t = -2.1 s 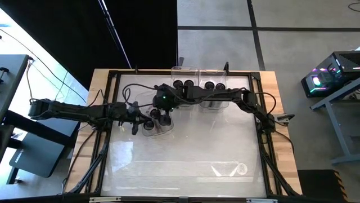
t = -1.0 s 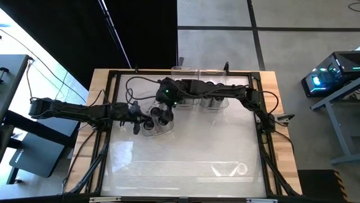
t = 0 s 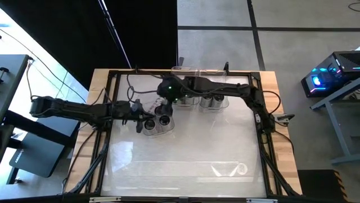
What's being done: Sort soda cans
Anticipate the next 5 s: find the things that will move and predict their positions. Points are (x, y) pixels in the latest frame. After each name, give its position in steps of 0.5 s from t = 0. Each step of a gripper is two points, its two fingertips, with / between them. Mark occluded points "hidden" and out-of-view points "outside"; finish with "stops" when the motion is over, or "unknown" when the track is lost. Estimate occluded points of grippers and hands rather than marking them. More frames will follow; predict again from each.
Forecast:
silver soda can: (158, 105) (159, 105) (159, 105) (160, 105) (159, 105) (158, 106) (158, 108) (158, 111) (159, 114) (157, 114) (154, 113)
silver soda can: (151, 127) (151, 127) (151, 127) (151, 127) (151, 127) (147, 127) (142, 127) (136, 128) (133, 131) (131, 131) (130, 131)
silver soda can: (165, 123) (165, 123) (165, 123) (165, 123) (165, 123) (162, 124) (158, 126) (153, 128) (150, 133) (149, 135) (147, 135)
silver soda can: (159, 115) (158, 115) (158, 116) (157, 116) (157, 116) (154, 117) (150, 118) (146, 119) (149, 123) (153, 126) (155, 127)
clear plastic bin: (155, 113) (155, 113) (155, 113) (155, 113) (155, 113) (153, 113) (150, 114) (147, 115) (147, 118) stops
robot's left gripper: (154, 116)/(154, 116) (148, 102)/(149, 104) (146, 108)/(152, 114) (148, 108)/(155, 114) (148, 110)/(154, 115) (148, 108)/(153, 113) (147, 103)/(151, 108) (145, 106)/(148, 113) (147, 108)/(150, 116) (149, 111)/(150, 119) (149, 113)/(150, 121)
robot's right gripper: (157, 109)/(159, 97) (182, 105)/(186, 93) (194, 107)/(199, 95) (193, 112)/(196, 100) (193, 113)/(195, 102) (192, 116)/(194, 104) (189, 118)/(191, 105) (180, 125)/(182, 113) (170, 128)/(172, 115) (166, 128)/(168, 114) (164, 133)/(165, 120)

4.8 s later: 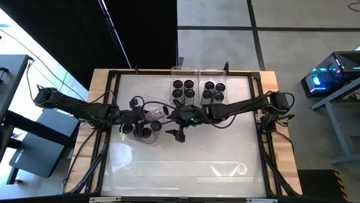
silver soda can: (156, 114) (151, 112) (146, 109) (145, 105) (146, 103) (147, 102) (148, 103) (152, 101) (155, 96) (143, 102) (144, 102)
silver soda can: (156, 127) (154, 126) (152, 124) stops
robot's left gripper: (149, 113)/(151, 121) (146, 111)/(148, 119) (143, 109)/(145, 117) (142, 103)/(145, 111) (142, 101)/(145, 109) (142, 101)/(146, 109) (145, 102)/(148, 111) (145, 101)/(149, 113) (132, 96)/(137, 106) (114, 104)/(122, 110) (122, 100)/(129, 107)
robot's right gripper: (165, 132)/(167, 119) (162, 133)/(164, 119) (161, 132)/(163, 119) (157, 120)/(160, 107) (155, 108)/(159, 94) (150, 108)/(154, 93) (149, 106)/(151, 93) (150, 105)/(151, 94) (152, 95)/(155, 85) (137, 103)/(138, 93) (139, 101)/(140, 93)

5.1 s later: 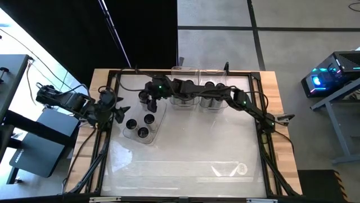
silver soda can: (145, 101) (145, 108) (144, 111) (144, 112) (144, 112) (143, 112) (142, 112) (139, 114) (136, 119) (136, 122) (137, 123)
robot's left gripper: (124, 99)/(130, 107) (126, 98)/(132, 106) (126, 100)/(132, 108) (127, 101)/(132, 110) (137, 106)/(139, 118) (143, 103)/(143, 115) (145, 104)/(145, 115) (143, 106)/(144, 115) (134, 111)/(137, 119) (134, 114)/(138, 125) (134, 112)/(136, 124)
robot's right gripper: (139, 101)/(141, 93) (140, 109)/(141, 101) (140, 113)/(140, 104) (136, 109)/(137, 97) (155, 99)/(155, 87) (185, 103)/(189, 91) (190, 112)/(194, 100) stops

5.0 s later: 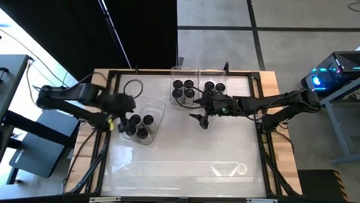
silver soda can: (137, 123) (137, 123) (137, 123) (138, 123) (143, 116) (147, 106) (148, 97) (148, 93) (149, 92) (150, 90) (151, 88)
silver soda can: (133, 133) (133, 133) (133, 133) (133, 133) (140, 126) (146, 116) (148, 106) (150, 103) (150, 102) (150, 99) (150, 97)
silver soda can: (145, 136) (145, 136) (145, 136) (145, 135) (151, 128) (157, 116) (160, 105) (161, 100) (161, 100) (161, 98) (161, 96)
silver soda can: (150, 123) (150, 123) (150, 123) (150, 123) (155, 115) (159, 103) (159, 93) (159, 89) (160, 88) (161, 87) (162, 86)
clear plastic bin: (145, 121) (145, 121) (145, 121) (145, 121) (150, 114) (153, 104) (153, 95) (154, 91) (154, 91) (155, 89) (156, 87)
robot's left gripper: (134, 112)/(136, 124) (131, 141)/(132, 153) (126, 159)/(128, 163) (133, 144)/(133, 144) (143, 136)/(143, 136) (153, 125)/(153, 125) (156, 111)/(156, 111) (147, 122)/(147, 122) (132, 111)/(132, 111) (135, 98)/(135, 98) (136, 97)/(136, 97)
robot's right gripper: (189, 115)/(193, 102) (189, 122)/(193, 109) (192, 130)/(196, 117) (193, 135)/(197, 121) (193, 135)/(197, 121) (193, 135)/(197, 121) (192, 136)/(196, 122) (192, 139)/(196, 126) (193, 144)/(196, 129) (192, 144)/(196, 130) (194, 143)/(198, 128)

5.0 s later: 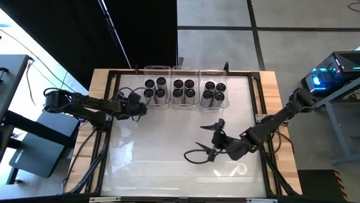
robot's left gripper: (136, 97)/(136, 97) (133, 104)/(133, 104) (136, 103)/(136, 103) (138, 103)/(138, 103) (135, 107)/(135, 107) (147, 124)/(147, 124) (154, 116)/(154, 116) (137, 107)/(137, 107) (132, 107)/(132, 107) (141, 115)/(141, 115) (142, 117)/(142, 117)
robot's right gripper: (194, 143)/(198, 128) (222, 132)/(230, 122) (236, 105)/(238, 103) (225, 98)/(226, 97) (235, 102)/(236, 101) (227, 129)/(228, 128) (232, 126)/(232, 126) (236, 120)/(236, 120) (233, 112)/(233, 112) (230, 115)/(230, 115) (226, 120)/(226, 120)

